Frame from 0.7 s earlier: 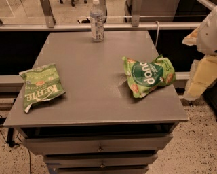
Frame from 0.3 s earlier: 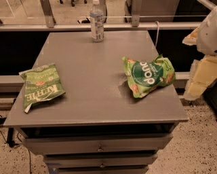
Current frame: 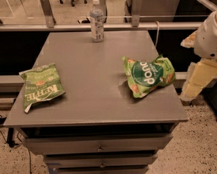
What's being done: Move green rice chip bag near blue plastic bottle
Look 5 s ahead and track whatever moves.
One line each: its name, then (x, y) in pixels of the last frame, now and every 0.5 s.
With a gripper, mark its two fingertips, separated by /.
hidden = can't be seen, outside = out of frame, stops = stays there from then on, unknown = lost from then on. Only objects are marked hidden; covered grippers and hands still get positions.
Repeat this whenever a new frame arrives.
green rice chip bag: (148, 76) (148, 76) (148, 76) (148, 76) (147, 76) (148, 76) (148, 67) (149, 54) (148, 47) (144, 41) (135, 29)
robot gripper: (181, 44)/(183, 100) (170, 48)/(173, 99) (158, 53)/(162, 99) (145, 59)/(150, 99) (138, 66)/(142, 95) (138, 68)/(142, 92) (141, 60)/(144, 82) (144, 45)/(148, 68) (145, 39)/(149, 62) (142, 33)/(146, 56) (133, 21)/(138, 42)

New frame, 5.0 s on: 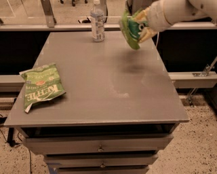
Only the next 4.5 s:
green rice chip bag: (135, 29) (130, 31) (125, 32) (120, 33) (116, 34) (114, 33) (112, 33) (111, 37) stops
robot gripper: (133, 21)/(138, 42) (128, 24)/(135, 42) (123, 26)/(131, 42) (119, 28)/(127, 43) (115, 28)/(123, 43) (112, 26)/(121, 42) (109, 25)/(120, 42) (110, 16)/(126, 48) (118, 10)/(135, 49) (126, 7)/(142, 49)

